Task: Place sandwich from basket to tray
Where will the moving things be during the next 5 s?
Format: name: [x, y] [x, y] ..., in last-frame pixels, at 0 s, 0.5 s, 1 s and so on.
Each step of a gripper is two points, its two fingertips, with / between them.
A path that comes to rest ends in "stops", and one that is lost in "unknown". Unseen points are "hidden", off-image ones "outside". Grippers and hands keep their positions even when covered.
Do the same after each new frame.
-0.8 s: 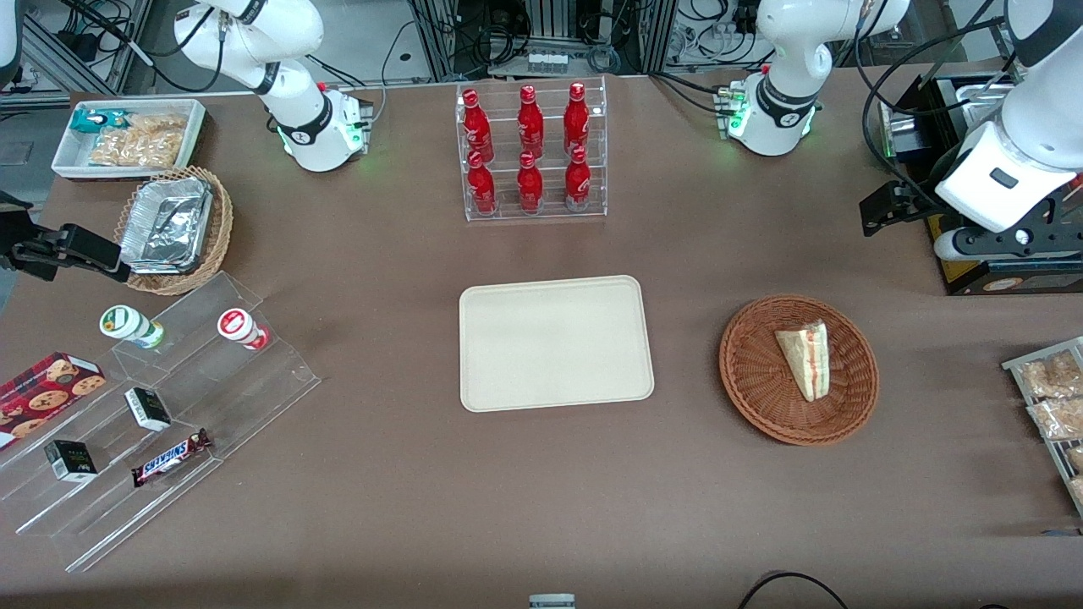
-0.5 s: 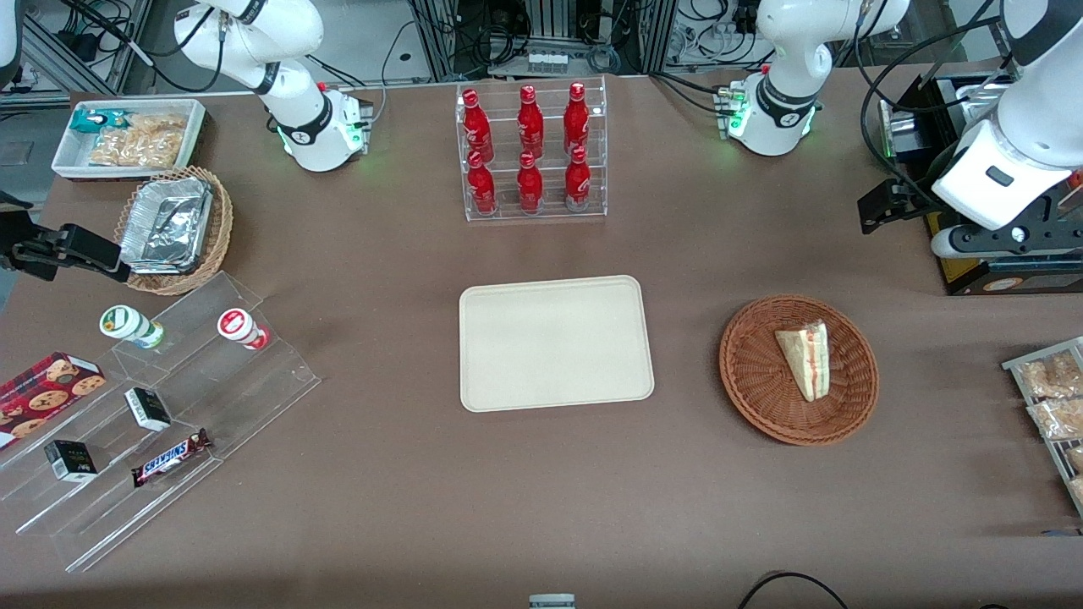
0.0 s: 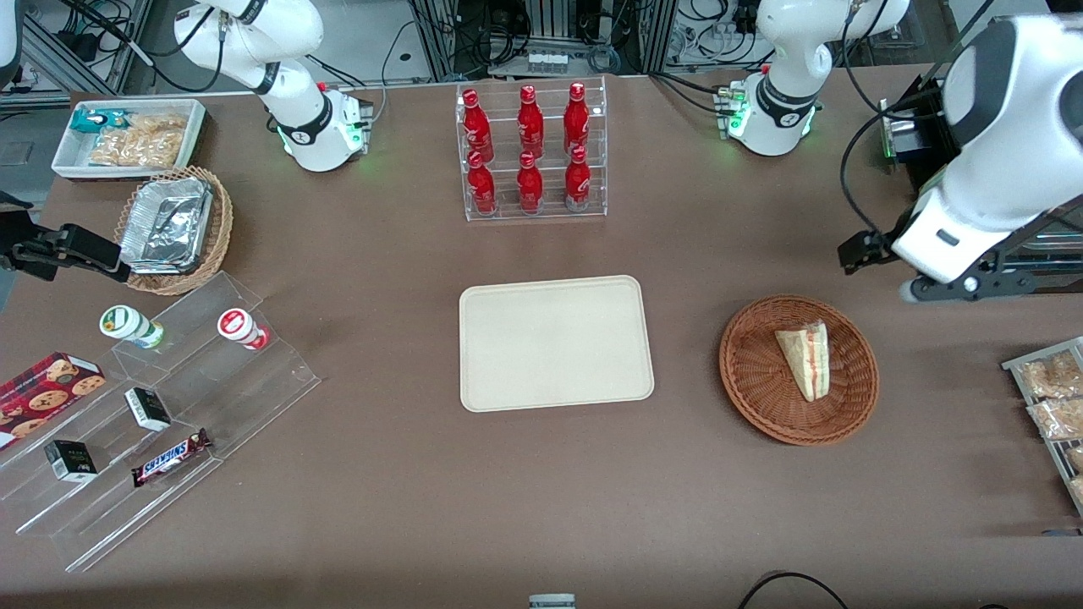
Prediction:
wrapped triangular sandwich: [806, 359] [806, 359] [806, 359] [806, 360] [807, 366] [795, 369] [730, 356] [666, 344] [612, 337] [579, 346] [569, 352]
gripper: [851, 267]/[916, 262] [810, 312]/[862, 301] [790, 344]/[835, 329] [784, 350]/[827, 334] [788, 343]/[809, 336] [805, 355]/[813, 352] [741, 340]/[749, 337] [658, 311]/[667, 310] [610, 298]/[619, 299] [570, 317]/[578, 317] [564, 327]/[571, 327]

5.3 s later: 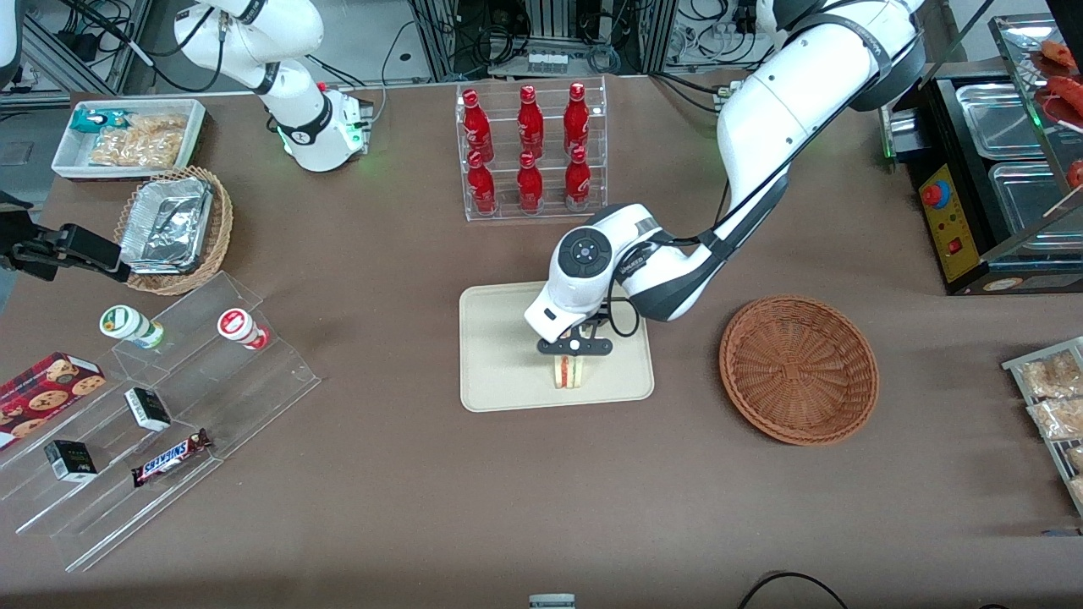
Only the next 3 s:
gripper: [554, 327]/[580, 327] [547, 348]/[594, 347] [621, 369]/[675, 356] [730, 335]/[789, 316] [848, 298]/[915, 287] [891, 261]/[963, 256] [878, 235]/[949, 232]

